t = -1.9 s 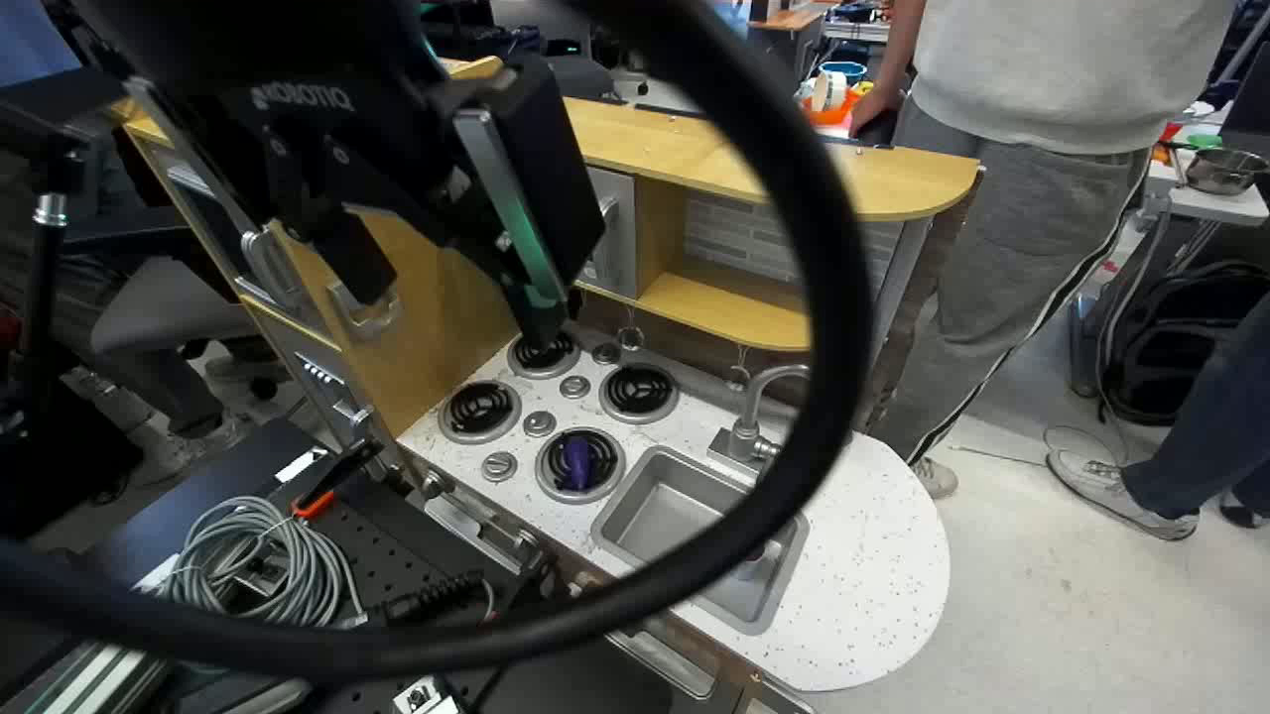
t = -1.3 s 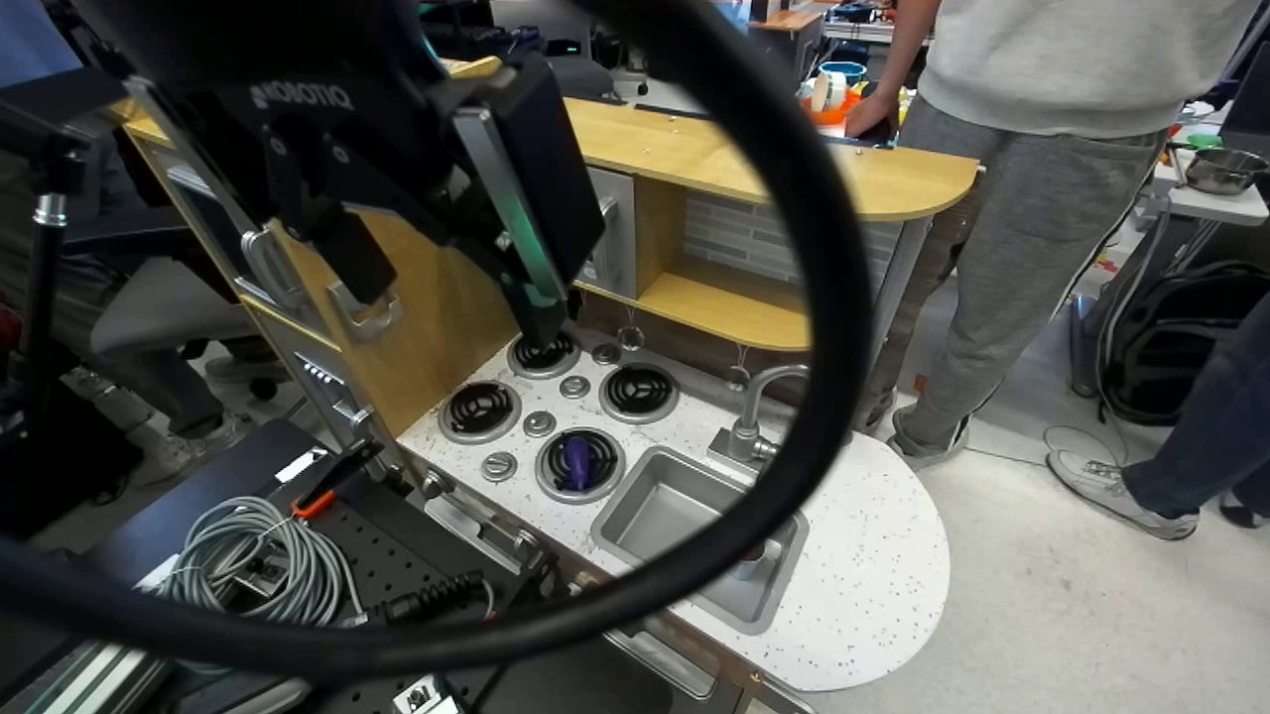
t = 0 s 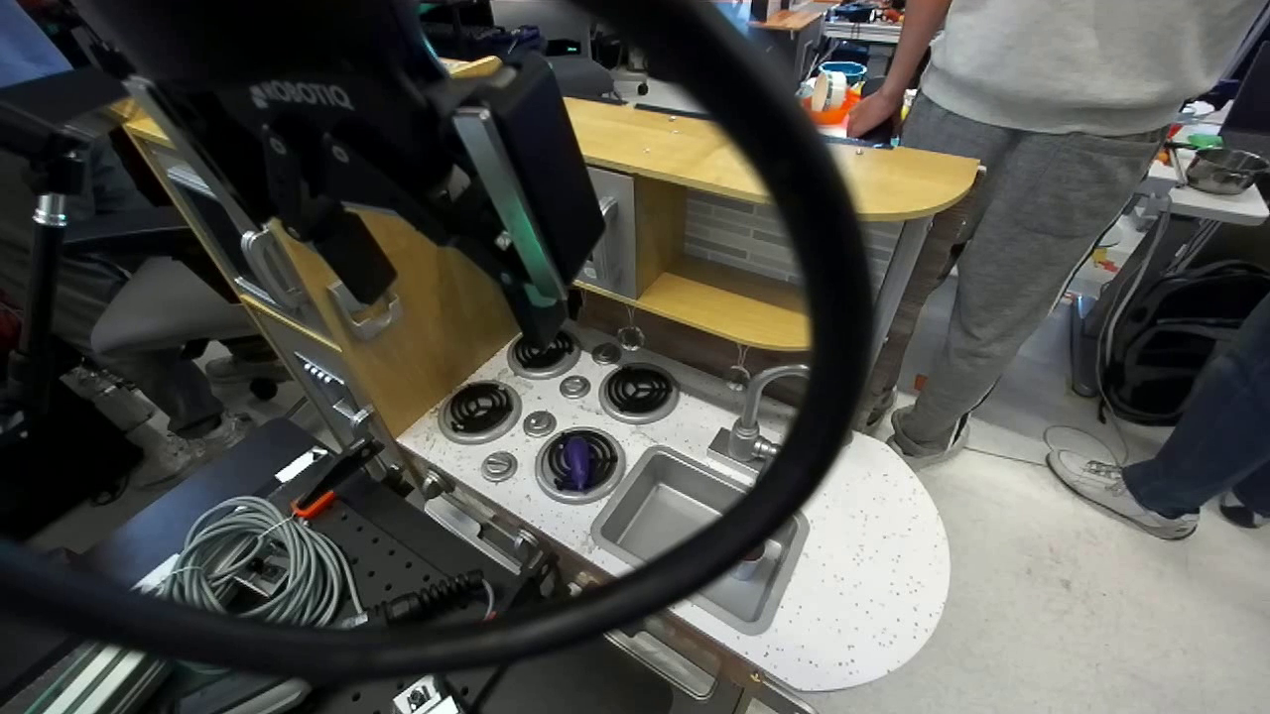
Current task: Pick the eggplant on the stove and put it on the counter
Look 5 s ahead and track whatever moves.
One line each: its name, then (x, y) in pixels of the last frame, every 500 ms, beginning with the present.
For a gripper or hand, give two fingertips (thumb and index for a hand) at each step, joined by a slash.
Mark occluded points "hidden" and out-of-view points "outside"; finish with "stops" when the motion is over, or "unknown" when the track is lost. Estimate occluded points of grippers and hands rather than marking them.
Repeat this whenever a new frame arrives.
gripper: (542, 334)/(387, 293) (545, 349)/(396, 307) (598, 346)/(469, 320) (598, 369)/(493, 357) (590, 396)/(501, 390) (590, 419)/(512, 413) (604, 448)/(532, 440) (601, 466)/(534, 457) (600, 470)/(538, 459) stops

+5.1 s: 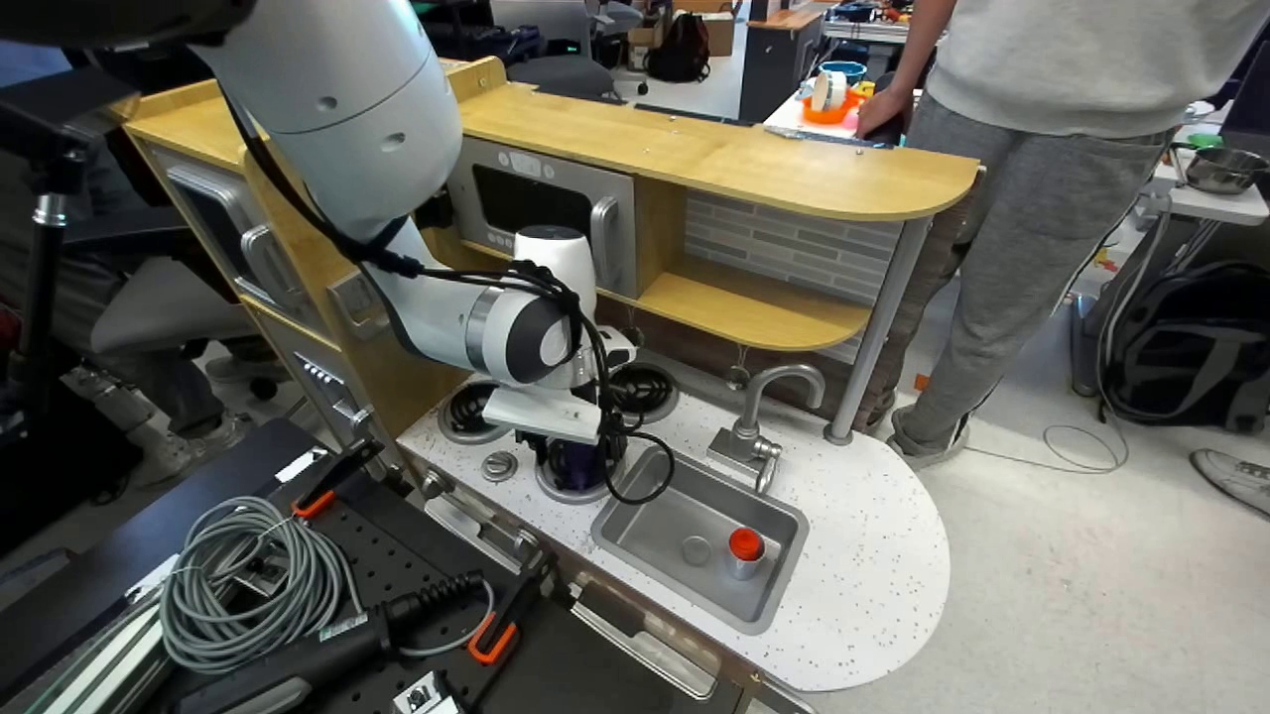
purple toy eggplant: (577, 462) (577, 462) (593, 455) (612, 447) (672, 454) (752, 478) (796, 511) (801, 543) (784, 569) (778, 589) (806, 593)
gripper: (603, 472)/(547, 460) (595, 467)/(553, 458) (588, 459)/(569, 456) (594, 448)/(573, 444) (688, 455)/(663, 447) (775, 488)/(749, 473) (820, 518)/(797, 499) (815, 561)/(796, 539) (770, 596)/(755, 573) (789, 610)/(774, 586) (819, 607)/(803, 585)

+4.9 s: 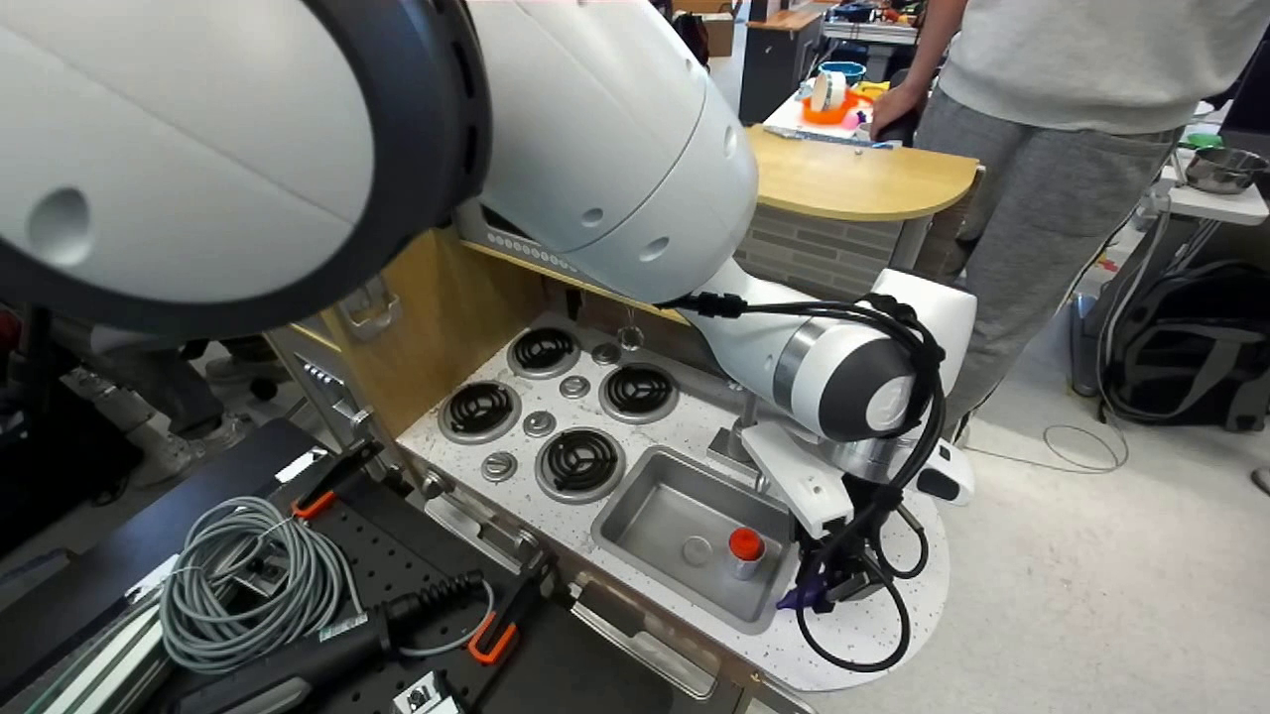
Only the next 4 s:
purple toy eggplant: (808, 591) (800, 598) (794, 607) (835, 598) (862, 579) (850, 563) (841, 553) stops
human hand: (883, 129)/(869, 137) (883, 129)/(869, 137) (883, 129)/(869, 137) (883, 129)/(869, 137) (883, 128)/(869, 136) (883, 127)/(869, 135) (895, 89)/(881, 99) outside (925, 32)/(911, 40)
gripper: (819, 608)/(804, 585) (810, 613)/(795, 591) (799, 627)/(784, 605) (838, 612)/(821, 592) (904, 584)/(884, 566) (866, 570)/(848, 553) (852, 565)/(828, 540) (904, 524)/(838, 473) (922, 547)/(833, 483)

